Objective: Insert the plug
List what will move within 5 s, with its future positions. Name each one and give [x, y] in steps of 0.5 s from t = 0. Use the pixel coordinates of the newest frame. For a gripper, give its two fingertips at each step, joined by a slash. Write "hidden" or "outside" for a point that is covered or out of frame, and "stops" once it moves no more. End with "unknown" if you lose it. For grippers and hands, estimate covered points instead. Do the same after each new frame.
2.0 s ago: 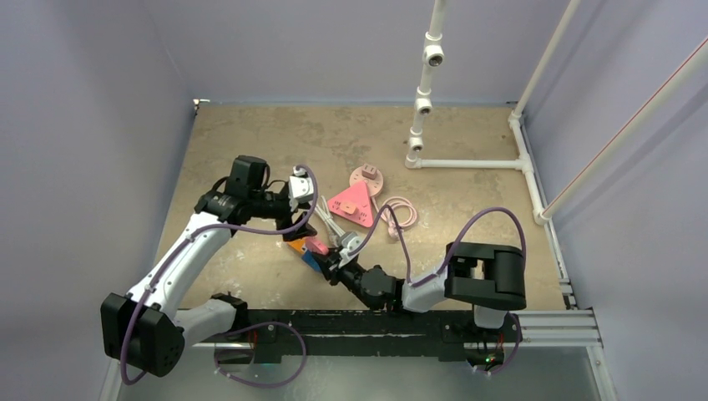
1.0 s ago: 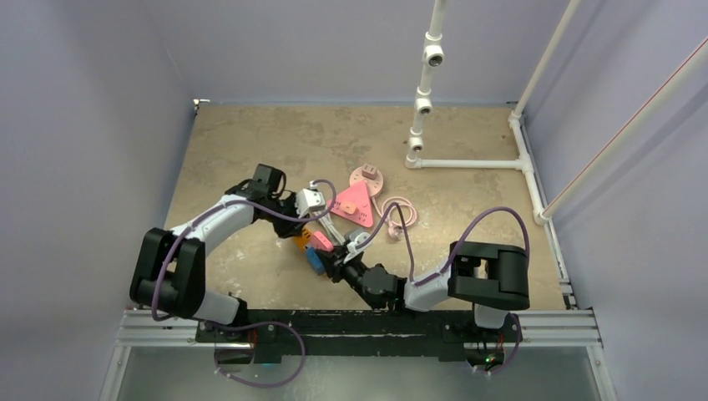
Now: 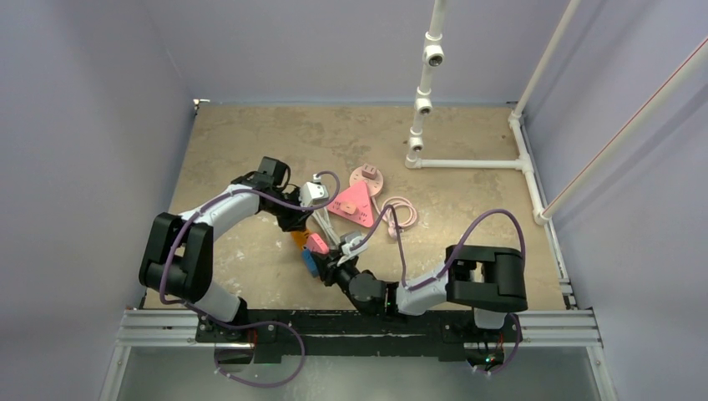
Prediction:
pink square plug adapter: [317, 244] [314, 246] [311, 247] [307, 254] hidden hidden [376, 296] [378, 287] [380, 279] stops
orange power strip with blue cube: [308, 251] [304, 254] [301, 254] [299, 254] [298, 254] [299, 259] [301, 265] stops
white bundled cable: [330, 233] [327, 235] [326, 238] [326, 243] [327, 243] [329, 248] [331, 254] stops
robot's left gripper: [302, 224]/[303, 229] [303, 224]/[304, 229] [302, 225]/[304, 229] [298, 225]/[299, 230] [294, 227]/[294, 229] [295, 224]/[295, 226] [296, 222]/[296, 223] [297, 214]/[298, 216] [296, 210]/[297, 213] [266, 156]/[287, 177] [245, 166]/[273, 177]
robot's right gripper: [312, 254]/[316, 251] [309, 256]/[313, 254] [304, 258]/[309, 256] [292, 264]/[304, 262] [288, 268]/[306, 265] [295, 265]/[318, 261] [315, 263]/[343, 265] [339, 297]/[371, 305] [340, 286]/[371, 297] [369, 131]/[399, 143] [456, 145]/[485, 160]

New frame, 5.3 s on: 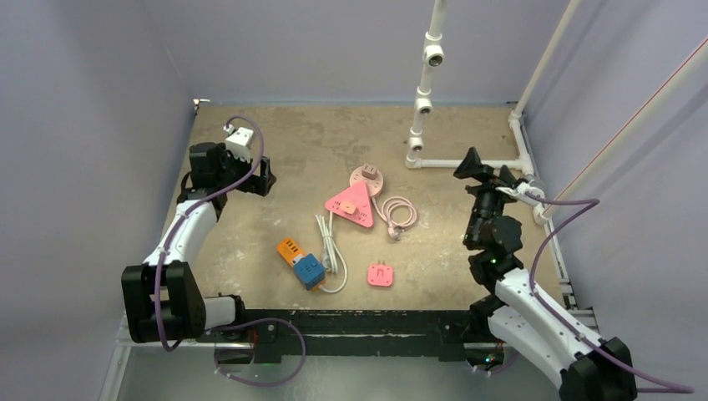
robot's left gripper: [246, 168]/[275, 178] [247, 165]/[276, 175] [254, 176]/[281, 186] [256, 179]/[283, 188] [254, 174]/[280, 185] [255, 167]/[281, 182] stops
robot's right gripper: [473, 148]/[503, 164] [501, 140]/[534, 156] [476, 139]/[513, 145] [476, 141]/[512, 147] [463, 114]/[498, 121] [478, 98]/[513, 109] [389, 146]/[418, 159] [412, 146]/[438, 160] [357, 252]/[385, 260] [351, 269]/[380, 282] [340, 253]/[371, 266]

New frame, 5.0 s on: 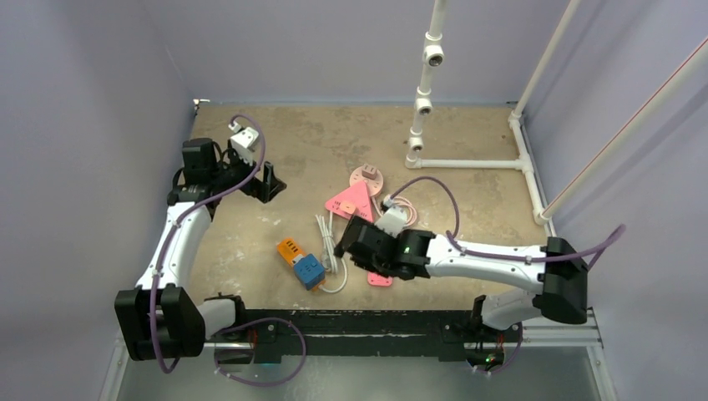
pink square plug adapter: [381, 275] [381, 275] [381, 275] [381, 275] hidden hidden hidden [374, 168] [363, 132] [360, 128] [354, 129]
robot's left gripper: [262, 168]/[286, 185] [320, 188]/[328, 221] [369, 250]/[362, 286] [376, 258]/[370, 292] [376, 265]/[372, 290] [376, 269]/[374, 287] [380, 235]/[379, 255] [360, 164]/[367, 185] [352, 131]/[364, 149] [348, 131]/[362, 145] [342, 128]/[354, 147]
robot's right gripper: [339, 245]/[369, 258] [400, 150]/[428, 165] [409, 148]/[436, 164] [414, 151]/[441, 168] [418, 143]/[444, 160] [420, 142]/[446, 159] [448, 109]/[478, 126] [442, 111]/[473, 111] [376, 132]/[402, 125] [362, 131]/[383, 125] [350, 126]/[364, 125]

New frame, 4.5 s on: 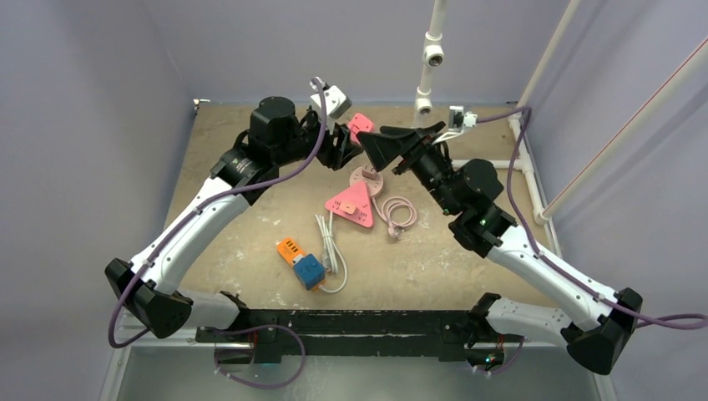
pink square plug adapter: [360, 127] [353, 129] [347, 135] [342, 143] [336, 150] [336, 155] [336, 156] [334, 157] [333, 157] [335, 149] [334, 147]
robot's left gripper: [348, 132]/[362, 146] [342, 129]/[354, 147] [329, 119]/[352, 158] [315, 123]/[329, 168] [328, 126]/[335, 169] [334, 139]/[333, 178] [334, 150]/[334, 160] [330, 141]/[330, 178] [332, 144]/[332, 169] [334, 139]/[337, 166] [330, 134]/[335, 161]
robot's right gripper: [360, 131]/[382, 126] [350, 126]/[363, 125] [350, 123]/[354, 122] [338, 127]/[342, 125] [332, 144]/[335, 141] [331, 151]/[334, 148] [330, 153]/[333, 150] [327, 152]/[330, 149] [328, 153]/[330, 150] [326, 155]/[334, 145] [325, 152]/[328, 148]

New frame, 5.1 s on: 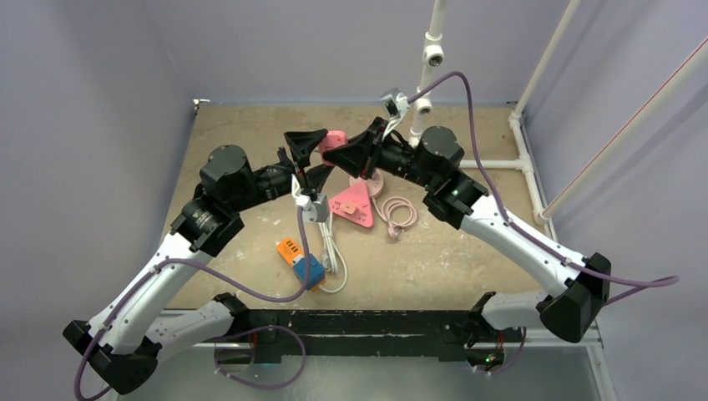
pink square plug adapter: [333, 146] [332, 147] [346, 140] [376, 124] [377, 126] [378, 131] [376, 139] [365, 147] [357, 152] [355, 153] [351, 158]
orange power strip with blue cube: [301, 265] [301, 265] [301, 265] [301, 264] [304, 261] [307, 261] [311, 259] [315, 243] [319, 232] stops
white bundled cable: [331, 254] [331, 254] [331, 254] [331, 254] [331, 254] [332, 253] [335, 250] [340, 243] stops
robot's left gripper: [330, 134]/[335, 162] [330, 135]/[335, 161] [334, 147]/[336, 188] [315, 230]/[300, 267] [311, 265]/[285, 293] [325, 258]/[300, 284] [325, 260]/[307, 275] [337, 230]/[312, 251] [322, 211]/[326, 247] [322, 222]/[335, 252] [318, 228]/[325, 248]
robot's right gripper: [324, 153]/[327, 149] [321, 152]/[324, 148] [326, 156]/[330, 153] [368, 132]/[372, 131] [372, 131]/[377, 129] [371, 138]/[375, 136] [370, 146]/[374, 144] [368, 149]/[372, 147] [351, 165]/[355, 163] stops

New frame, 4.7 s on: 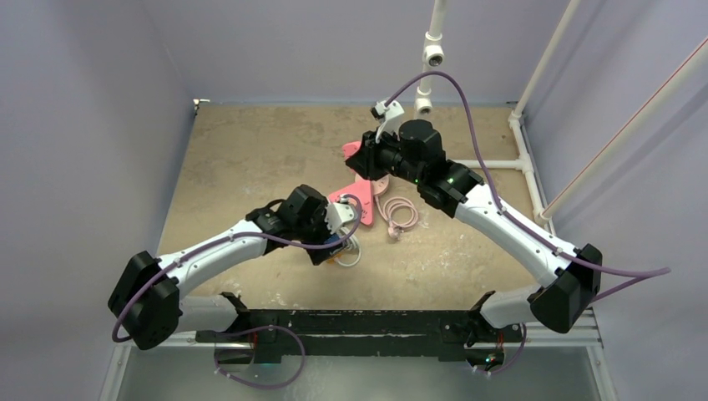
pink square plug adapter: [354, 153] [348, 162] [338, 180] [324, 208] hidden hidden hidden hidden hidden hidden hidden
robot's left gripper: [320, 226]/[332, 254] [315, 226]/[321, 250] [304, 186]/[323, 218] [250, 181]/[279, 194] [266, 190]/[287, 199] [269, 193]/[288, 202] [273, 198]/[287, 207] [282, 203]/[295, 212] [293, 205]/[304, 213] [299, 209]/[307, 215] [302, 209]/[306, 212]
robot's right gripper: [348, 160]/[353, 158] [348, 160]/[353, 158] [336, 184]/[340, 182] [323, 219]/[327, 217] [313, 237]/[318, 234] [315, 239]/[319, 236] [317, 226]/[321, 224] [319, 229]/[323, 227] [321, 229]/[325, 226] [321, 228]/[326, 226] [317, 233]/[322, 231]

